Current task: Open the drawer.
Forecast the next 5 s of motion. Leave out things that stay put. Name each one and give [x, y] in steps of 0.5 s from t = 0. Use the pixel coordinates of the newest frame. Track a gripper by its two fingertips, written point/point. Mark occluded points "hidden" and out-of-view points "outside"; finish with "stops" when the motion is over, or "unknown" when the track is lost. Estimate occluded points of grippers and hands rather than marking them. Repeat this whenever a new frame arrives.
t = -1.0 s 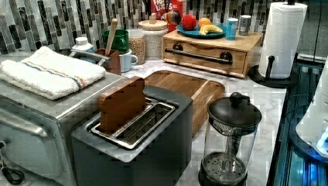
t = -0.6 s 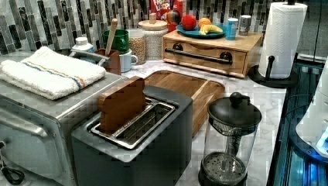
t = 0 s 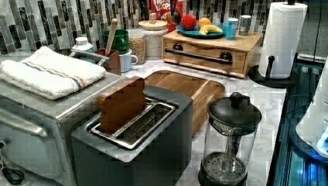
wooden drawer with black handle: [211, 50] [211, 50] [211, 50] [211, 50] [211, 50] [211, 50] [211, 50] [211, 50] [210, 51] [207, 53] [203, 57]
black robot gripper: [146, 19]/[173, 15] [164, 35]/[183, 29] [183, 42]/[198, 35] [183, 36]/[197, 30] [178, 30]/[192, 25] [181, 50]/[194, 43] [188, 63]/[200, 55] [187, 65]/[201, 57] [185, 68]/[199, 59] [178, 71]/[194, 63] [171, 78]/[188, 68]

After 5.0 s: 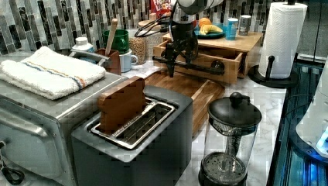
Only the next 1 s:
wooden drawer with black handle: [203, 57] [197, 62] [194, 66]
black robot gripper: [171, 78]/[188, 68] [160, 85]/[179, 75] [154, 90]/[174, 79]

